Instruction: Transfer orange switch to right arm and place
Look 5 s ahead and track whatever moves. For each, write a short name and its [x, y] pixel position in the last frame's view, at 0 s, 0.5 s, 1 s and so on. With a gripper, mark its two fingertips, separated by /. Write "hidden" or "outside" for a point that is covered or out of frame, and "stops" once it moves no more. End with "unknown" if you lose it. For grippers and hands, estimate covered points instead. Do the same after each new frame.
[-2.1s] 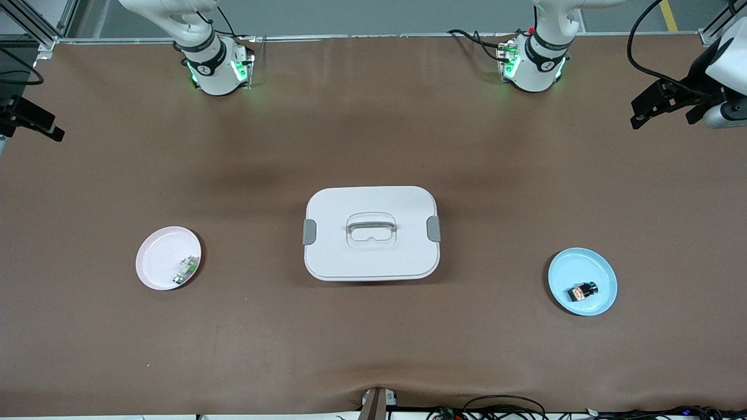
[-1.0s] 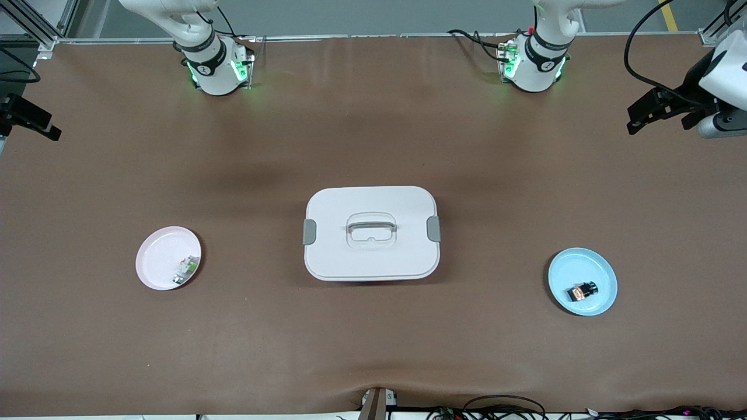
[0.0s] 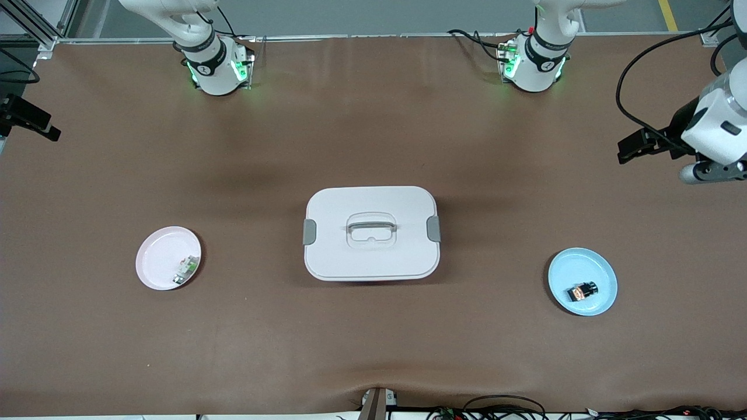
robot's left gripper: [621, 160]/[669, 156] [618, 185]/[663, 179] [620, 223]/[661, 216] [611, 253]/[650, 247] [590, 271]/[626, 263] [584, 278]/[616, 266] [577, 284]/[607, 272] [574, 286]/[603, 275] [570, 291]/[599, 280] stops
robot's right gripper: [11, 132]/[57, 137] [8, 132]/[54, 136] [8, 132]/[54, 136] [10, 133]/[56, 137] [11, 134]/[57, 139] [28, 141]/[74, 144] [63, 150]/[107, 152] [82, 157]/[126, 159] [92, 161]/[135, 164] stops

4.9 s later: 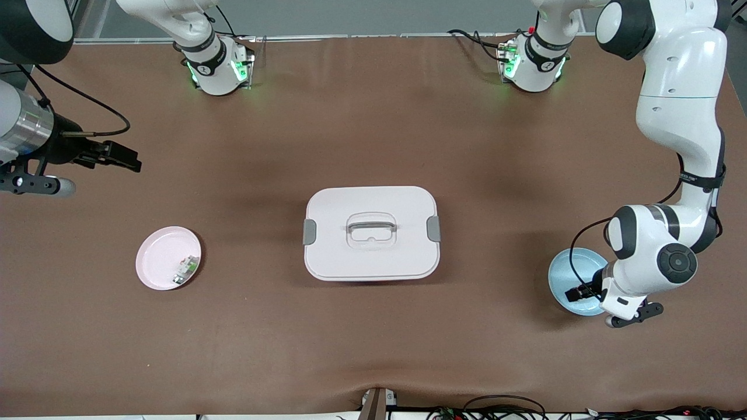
orange and black switch: [582, 291] [582, 291] [581, 292] [580, 293] [578, 289] [552, 270] [503, 246] [447, 218] [400, 191] [371, 183] [358, 181]
robot's left gripper: [571, 296]/[600, 286] [569, 297]/[597, 287] [569, 297]/[597, 287] [571, 296]/[593, 289] [575, 297]/[597, 289] [548, 272]/[571, 264] [491, 251]/[510, 237] [437, 228]/[451, 206] [393, 200]/[404, 173] [363, 195]/[371, 166] [352, 191]/[361, 162]
robot's right gripper: [96, 164]/[138, 167] [96, 164]/[138, 167] [96, 164]/[138, 167] [105, 165]/[145, 167] [127, 172]/[162, 175] [155, 172]/[184, 174] [178, 174]/[201, 177] [199, 172]/[218, 176] [245, 158]/[265, 164] [291, 143]/[313, 149] [307, 165]/[334, 171]

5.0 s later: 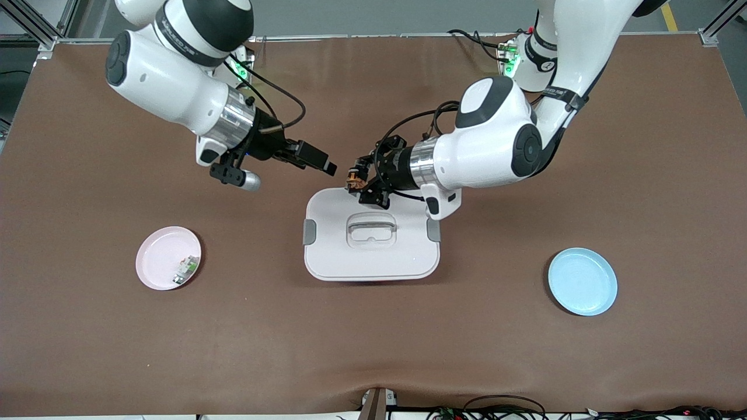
orange and black switch: [358, 181] [354, 183] [353, 184] [353, 184] [353, 184] [353, 184] [353, 184] [352, 184] [351, 184] [308, 190] [256, 201]
robot's left gripper: [352, 191]/[361, 162] [347, 192]/[356, 163] [346, 194]/[354, 165] [346, 194]/[354, 165] [346, 194]/[354, 165] [346, 194]/[354, 165] [346, 194]/[354, 165] [346, 194]/[354, 166] [347, 201]/[358, 162] [387, 230]/[395, 191] [452, 261]/[466, 227]
robot's right gripper: [307, 165]/[334, 171] [325, 167]/[355, 170] [327, 167]/[360, 163] [324, 178]/[356, 175] [331, 185]/[362, 184] [333, 184]/[364, 183] [351, 186]/[366, 186] [354, 187]/[365, 187] [353, 188]/[364, 188] [322, 191]/[334, 188] [233, 197]/[246, 191]

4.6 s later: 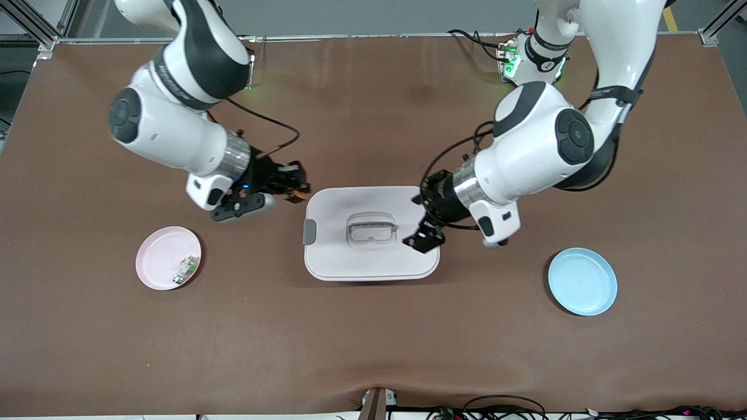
orange and black switch: [295, 191] [241, 204] [186, 217] [155, 231] [144, 244] [151, 249] [159, 251] [166, 253] stops
robot's left gripper: [405, 241]/[413, 203] [467, 262]/[485, 230] [549, 249]/[581, 227] [617, 233]/[658, 219] [638, 211]/[686, 204] [640, 173]/[691, 166] [640, 156]/[689, 150] stops
robot's right gripper: [297, 193]/[309, 189] [217, 200]/[230, 193] [169, 221]/[180, 211] [140, 235]/[150, 224] [139, 252]/[146, 241] [147, 256]/[152, 245] [156, 257]/[160, 246] [163, 260]/[167, 250] [168, 263]/[171, 252] [156, 278]/[167, 250] [151, 264]/[166, 236]

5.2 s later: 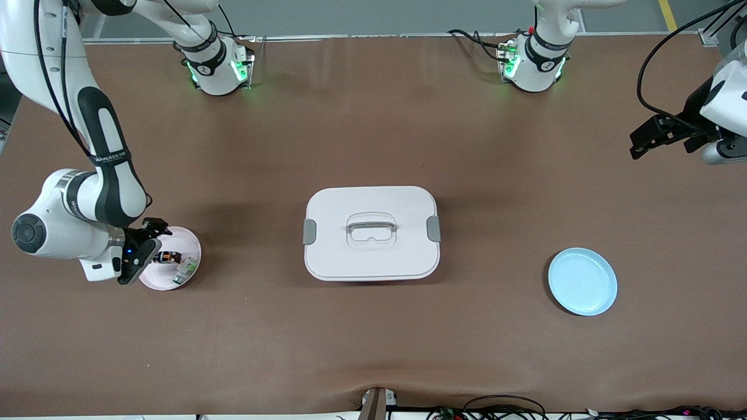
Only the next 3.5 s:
robot's right gripper: [148, 259]/[167, 233] [145, 236]/[175, 227] [122, 214]/[154, 219] [80, 196]/[115, 202] [37, 185]/[77, 191] [24, 171]/[67, 176] [19, 170]/[63, 175] [16, 170]/[61, 174]

